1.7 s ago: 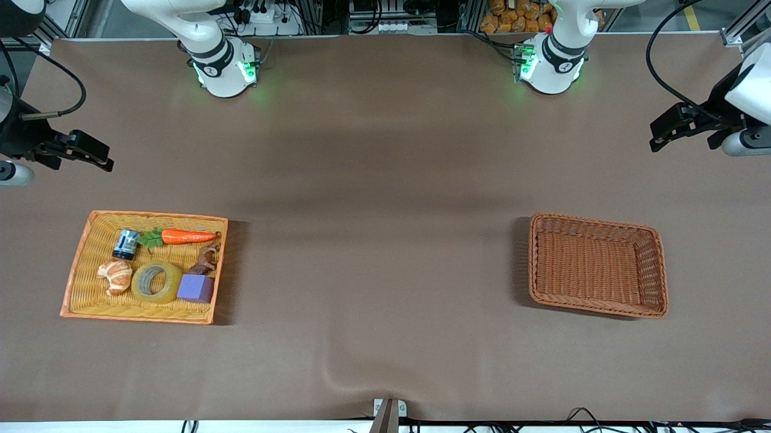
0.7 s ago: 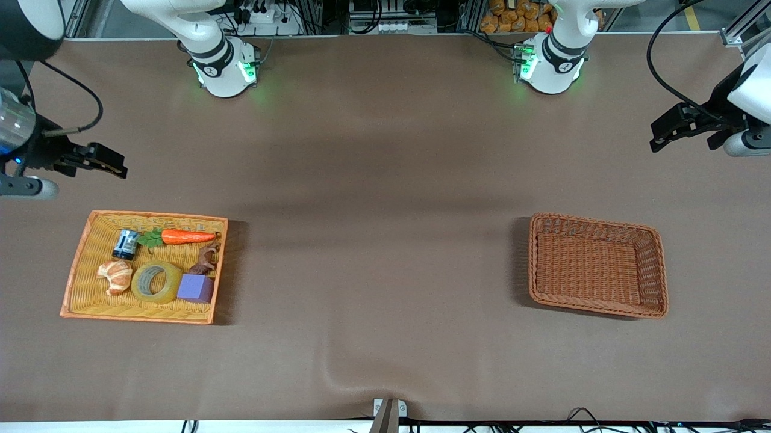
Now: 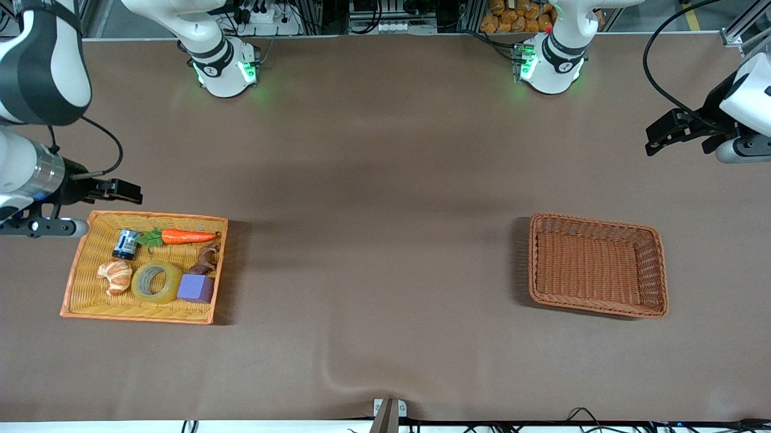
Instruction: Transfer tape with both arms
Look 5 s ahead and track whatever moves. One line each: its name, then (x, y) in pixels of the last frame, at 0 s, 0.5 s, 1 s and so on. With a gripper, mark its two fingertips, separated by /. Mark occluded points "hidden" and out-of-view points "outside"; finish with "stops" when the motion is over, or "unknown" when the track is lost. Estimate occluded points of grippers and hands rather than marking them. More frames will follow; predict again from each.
yellow tape roll: (157, 283) (157, 283) (157, 283) (157, 283) (156, 283) (152, 282) (149, 282) (151, 270) (199, 250) (277, 233) (340, 227)
robot's left gripper: (650, 152)/(702, 149) (647, 152)/(698, 150) (646, 153)/(698, 151) (646, 153)/(698, 151) (646, 153)/(697, 151) (645, 153)/(697, 151) (642, 153)/(694, 151) (641, 153)/(693, 152) (641, 153)/(693, 152) (640, 153)/(691, 152) (632, 156)/(683, 155)
robot's right gripper: (96, 200)/(139, 200) (78, 217)/(120, 210) (86, 261)/(124, 258) (121, 264)/(152, 266) (127, 267)/(156, 271) (137, 271)/(155, 273) (140, 276)/(146, 277) (121, 274)/(129, 273) (172, 253)/(180, 253) (255, 231)/(264, 230) (321, 225)/(330, 226)

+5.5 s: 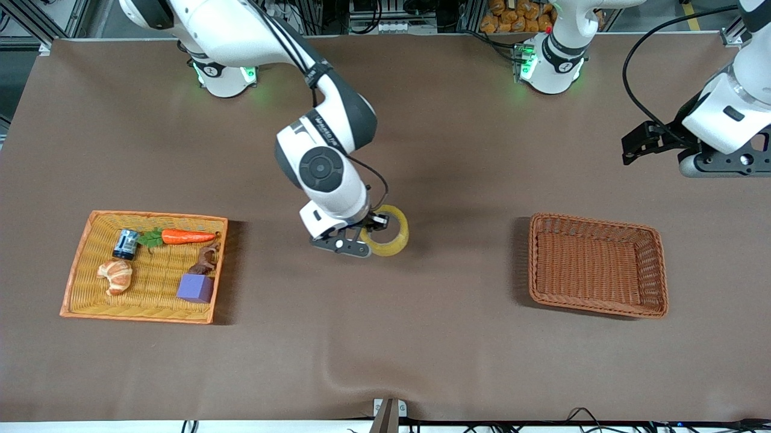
yellow tape roll: (384, 231) (414, 234) (420, 237) (424, 238) (424, 238) (424, 238) (424, 238) (424, 238) (424, 238) (428, 239) (458, 247)
robot's left gripper: (627, 160)/(677, 160) (622, 162)/(672, 163) (622, 162)/(672, 163) (622, 162)/(672, 163) (610, 164)/(660, 164) (499, 195)/(541, 193) (446, 239)/(480, 233) (426, 246)/(458, 239) (421, 233)/(452, 227) (433, 231)/(445, 228) (466, 243)/(473, 240)
robot's right gripper: (361, 226)/(369, 227) (394, 228)/(401, 230) (408, 226)/(416, 230) (399, 225)/(427, 238) (355, 223)/(388, 236) (279, 229)/(316, 235) (209, 231)/(246, 230) (175, 241)/(210, 233) (153, 254)/(187, 239) (144, 260)/(179, 243) (130, 266)/(166, 249)

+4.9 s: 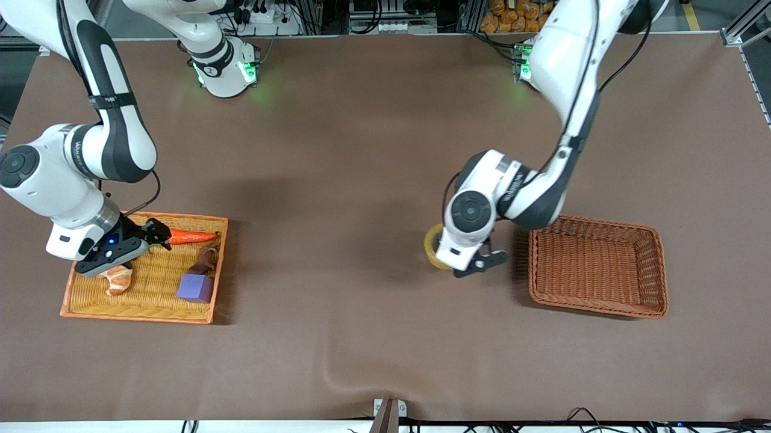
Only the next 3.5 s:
yellow tape roll: (447, 245) (544, 261) (585, 266) stops
robot's left gripper: (459, 240)/(466, 238) (558, 256)/(567, 252) (609, 261)/(617, 258) (598, 270)/(619, 263) (671, 244)/(717, 233) (727, 136)/outside (700, 139)/(756, 138) (684, 146)/(736, 147)
robot's right gripper: (131, 265)/(167, 248) (122, 265)/(160, 247) (116, 258)/(154, 245) (114, 255)/(153, 245) (114, 257)/(153, 249) (89, 237)/(130, 232) (46, 189)/(94, 184) (45, 182)/(93, 178)

